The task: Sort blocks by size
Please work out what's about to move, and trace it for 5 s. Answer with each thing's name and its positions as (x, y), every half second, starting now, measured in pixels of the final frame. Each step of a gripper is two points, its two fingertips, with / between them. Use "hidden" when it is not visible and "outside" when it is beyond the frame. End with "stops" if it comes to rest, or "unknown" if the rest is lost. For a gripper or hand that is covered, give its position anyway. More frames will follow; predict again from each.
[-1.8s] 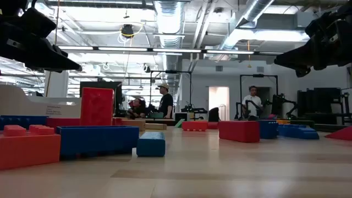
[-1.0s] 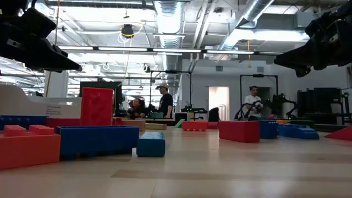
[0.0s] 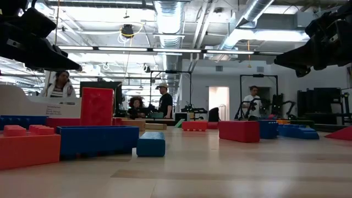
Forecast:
robot's left gripper: (77, 70)/(77, 70) (77, 70)/(77, 70) (83, 55)/(83, 55) (90, 47)/(90, 47) (91, 37)/(91, 37) (88, 20)/(88, 20) (88, 29)/(88, 29) (94, 41)/(93, 35) (105, 61)/(105, 58) (106, 64)/(106, 60) (108, 60)/(109, 56)
robot's right gripper: (276, 61)/(273, 64) (276, 61)/(273, 64) (276, 61)/(273, 64) (275, 60)/(273, 63) (274, 43)/(271, 48) (270, 39)/(267, 44) (258, 46)/(256, 50) (234, 48)/(231, 56) (217, 70)/(216, 73) (228, 102)/(229, 103) (232, 115)/(241, 114)

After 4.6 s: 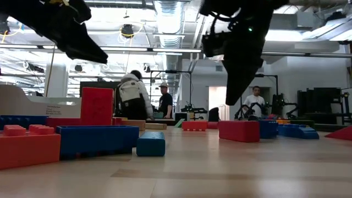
red rectangular block: (239, 131) (240, 131) (240, 131) (241, 131) (227, 92) (206, 55) (163, 30) (135, 15) (132, 15) (159, 17) (228, 22)
robot's left gripper: (108, 61)/(108, 58) (108, 60)/(108, 56) (108, 60)/(108, 57) (106, 63)/(105, 59) (104, 66)/(103, 62) (106, 62)/(104, 61) (104, 62)/(102, 59) (128, 53)/(125, 48) (136, 51)/(132, 45) (139, 41)/(135, 34) (140, 42)/(138, 36)
robot's right gripper: (230, 104)/(232, 104) (236, 121)/(245, 119) (230, 122)/(241, 121) (236, 140)/(244, 136) (246, 131)/(247, 129) (189, 58)/(192, 62) (145, 32)/(149, 39) (125, 8)/(130, 16) (124, 8)/(129, 16) (124, 8)/(129, 16) (126, 3)/(131, 11)

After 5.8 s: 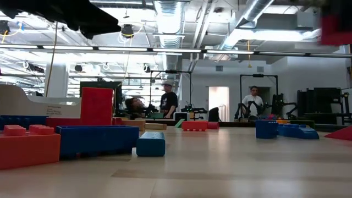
red triangular block: (343, 134) (343, 134) (343, 134) (343, 134) (342, 134) (341, 134) (337, 134) (333, 133) hidden hidden hidden
robot's left gripper: (121, 28)/(118, 23) (120, 28)/(118, 23) (120, 27)/(118, 22) (116, 37)/(114, 33) (114, 39)/(110, 34) (114, 38)/(110, 33) (114, 39)/(110, 34) (113, 40)/(109, 35) (111, 45)/(107, 39) (113, 40)/(109, 35) (114, 38)/(110, 33)
robot's right gripper: outside/(349, 41) outside outside outside outside (350, 138)/outside (340, 142)/outside (351, 115)/outside outside outside outside

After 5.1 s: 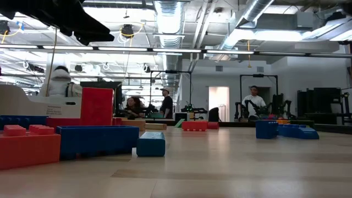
red cylinder block: hidden hidden hidden hidden (335, 134) (331, 136) (335, 138) (347, 134) hidden hidden hidden
robot's left gripper: (114, 38)/(110, 33) (112, 43)/(108, 37) (111, 44)/(107, 39) (112, 43)/(108, 38) (112, 43)/(108, 39) (110, 46)/(106, 41) (110, 46)/(106, 41) (110, 46)/(106, 41) (110, 47)/(106, 42) (109, 49)/(105, 44) (121, 20)/(119, 14)
robot's right gripper: outside outside outside outside (313, 113)/(320, 113) (326, 120)/(328, 117) (332, 148)/(329, 138) (339, 142)/(335, 135) outside outside outside

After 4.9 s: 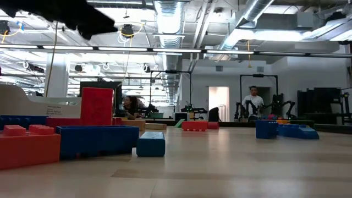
large blue studded brick: (267, 129) (267, 129) (267, 129) (267, 129) (267, 129) (266, 129) (265, 126) (263, 123) hidden hidden hidden
robot's left gripper: (118, 28)/(116, 22) (124, 13)/(124, 9) (134, 22)/(135, 16) (134, 22)/(136, 17) (121, 60)/(121, 54) (98, 42)/(94, 33) (94, 40)/(91, 30) (94, 42)/(90, 33) (98, 37)/(95, 30) (98, 34)/(95, 26) (97, 34)/(93, 25)
robot's right gripper: outside outside outside outside (286, 37)/(276, 40) (274, 98)/(254, 94) (285, 123)/(262, 119) (286, 125)/(276, 123) outside/(341, 68) outside outside

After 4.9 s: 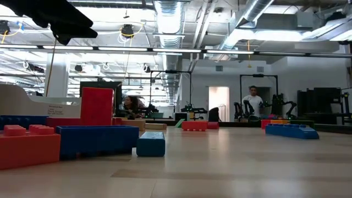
small blue studded brick: (278, 129) (278, 129) (278, 129) (277, 128) (248, 128) (211, 127) stops
yellow rounded block: hidden hidden hidden hidden hidden hidden (233, 97) (197, 48) (191, 23) (173, 26) (162, 27)
robot's left gripper: (97, 34)/(93, 25) (97, 34)/(93, 25) (97, 38)/(94, 29) (97, 38)/(94, 29) (96, 40)/(94, 31) (96, 40)/(94, 31) (115, 51)/(108, 55) (144, 42)/(144, 48) (161, 19)/(160, 24) (170, 19)/(166, 27) (177, 31)/(175, 42)
robot's right gripper: outside outside/(351, 60) (302, 118)/(311, 114) (288, 124)/(298, 121) (296, 134)/(304, 129) (294, 132)/(298, 130) (229, 98)/(232, 102) (191, 40)/(192, 51) (188, 16)/(187, 30) (169, 22)/(168, 37) (161, 25)/(160, 39)

